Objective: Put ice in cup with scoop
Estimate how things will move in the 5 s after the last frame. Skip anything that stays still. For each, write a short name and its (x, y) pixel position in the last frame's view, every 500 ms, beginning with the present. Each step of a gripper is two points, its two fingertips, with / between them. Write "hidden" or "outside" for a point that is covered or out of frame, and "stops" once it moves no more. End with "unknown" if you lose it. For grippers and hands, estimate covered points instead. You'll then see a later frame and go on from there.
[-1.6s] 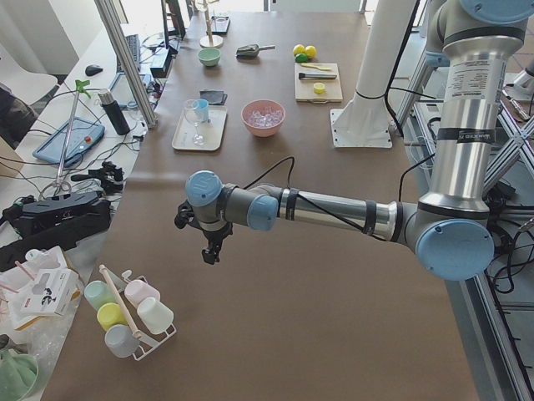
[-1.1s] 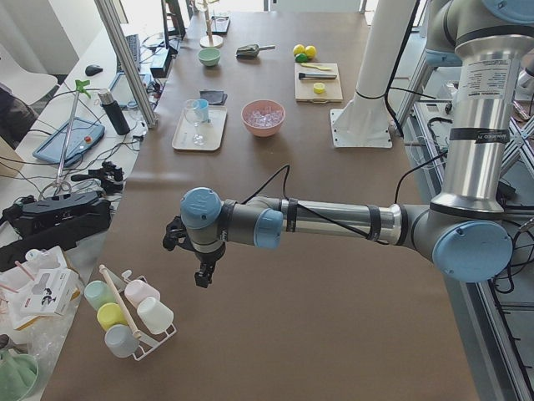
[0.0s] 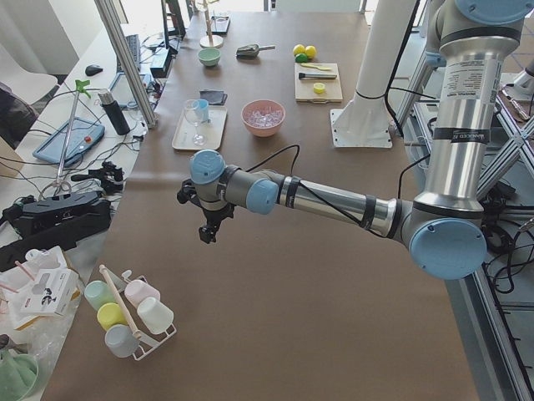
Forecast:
metal scoop: (252, 51) (252, 51) (252, 51) (252, 51) (252, 51) (252, 51) (252, 51) (252, 51) (252, 49) (252, 43) (251, 38)
robot's left gripper: (211, 245)/(227, 222) (218, 231)/(235, 211) (227, 212)/(245, 197) (234, 186)/(256, 178) (246, 165)/(267, 162) (260, 145)/(280, 147) (266, 136)/(285, 139) (265, 138)/(284, 141) (262, 140)/(281, 142) stops
robot's right gripper: (275, 11)/(276, 5) (269, 22)/(271, 17) (267, 34)/(269, 29) (267, 43)/(270, 37) (269, 50)/(270, 42) (270, 53)/(271, 47) (270, 56)/(270, 50) (270, 56)/(271, 53) (272, 55)/(272, 53) (275, 46)/(274, 44) (271, 39)/(270, 38)

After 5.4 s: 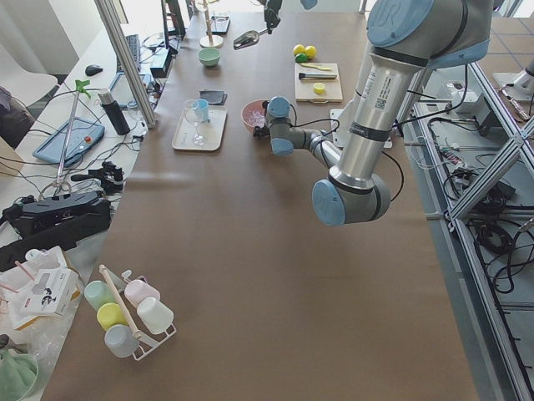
metal scoop: (249, 38) (254, 48) (259, 57) (262, 66) (264, 74) (265, 81) (266, 85) (266, 90) (266, 94) (264, 97) (262, 101)
robot's right gripper: (271, 37)/(269, 35) (272, 37)/(269, 35) (273, 45)/(270, 43) (277, 50)/(273, 49) (275, 58)/(271, 57) (276, 61)/(272, 60) (277, 61)/(272, 60) (274, 63)/(269, 62) (273, 70)/(269, 69) (270, 75)/(266, 74) (268, 80)/(264, 79)

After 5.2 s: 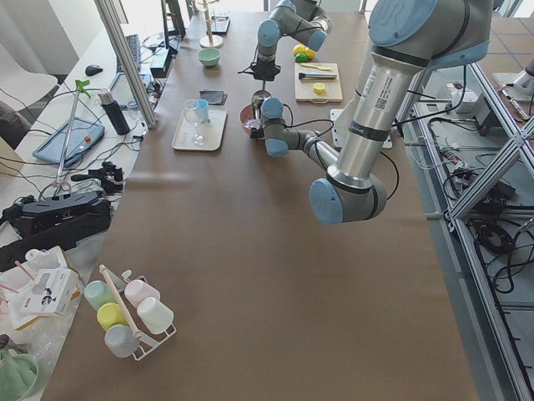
metal scoop: (261, 102) (260, 104) (260, 106) (260, 107) (262, 108) (264, 108) (262, 104) (259, 98) (254, 92) (239, 80) (224, 75)
robot's right gripper: (268, 80)/(264, 80) (267, 84)/(263, 83) (266, 88)/(262, 88) (267, 93)/(263, 92) (269, 95)/(265, 94) (269, 99)/(265, 98) (269, 98)/(265, 98) (268, 95)/(264, 94) (265, 87)/(261, 86) (258, 73)/(254, 71) (248, 69)/(246, 67)

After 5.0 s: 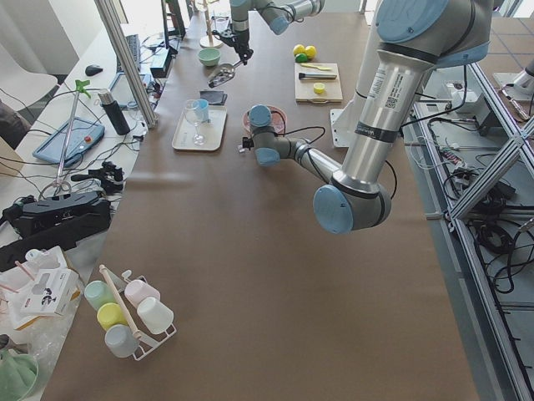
metal scoop: (224, 74) (219, 76) (214, 78) (212, 78) (212, 77) (213, 75) (224, 61) (237, 45) (247, 36) (251, 39) (255, 42)
robot's left gripper: (251, 148)/(270, 147) (246, 154)/(266, 152) (244, 158)/(264, 153) (239, 165)/(260, 158) (240, 178)/(259, 166) (225, 192)/(240, 175) (210, 238)/(220, 213) (218, 274)/(223, 245) (215, 293)/(220, 263) (212, 292)/(220, 263) (215, 297)/(221, 267)
robot's right gripper: (248, 68)/(245, 67) (240, 67)/(237, 65) (234, 67)/(231, 65) (232, 65)/(229, 64) (231, 62)/(228, 60) (232, 60)/(229, 58) (247, 46)/(245, 44) (261, 40)/(260, 38) (275, 40)/(275, 38) (275, 46)/(275, 44) (275, 48)/(276, 47)

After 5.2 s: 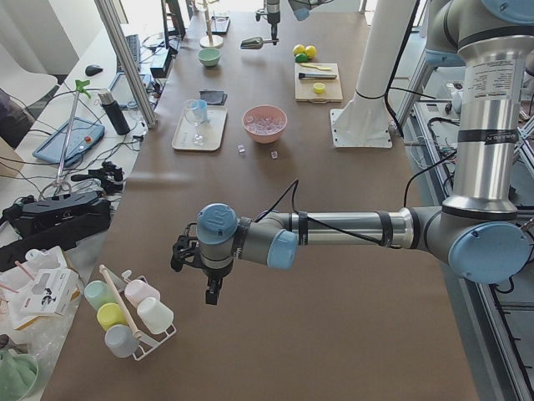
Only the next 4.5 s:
robot's left gripper: (214, 298)/(221, 268) (211, 296)/(218, 266) (208, 294)/(215, 265) (207, 293)/(215, 263) (207, 288)/(215, 259) (215, 287)/(222, 258) (216, 288)/(225, 259) (217, 289)/(226, 260) (217, 293)/(226, 263) (217, 294)/(226, 264)
robot's right gripper: (275, 49)/(276, 47) (276, 50)/(276, 48) (275, 51)/(276, 48) (275, 51)/(276, 46) (275, 45)/(275, 40) (275, 30)/(274, 24) (277, 17)/(275, 11) (280, 12)/(278, 6) stops

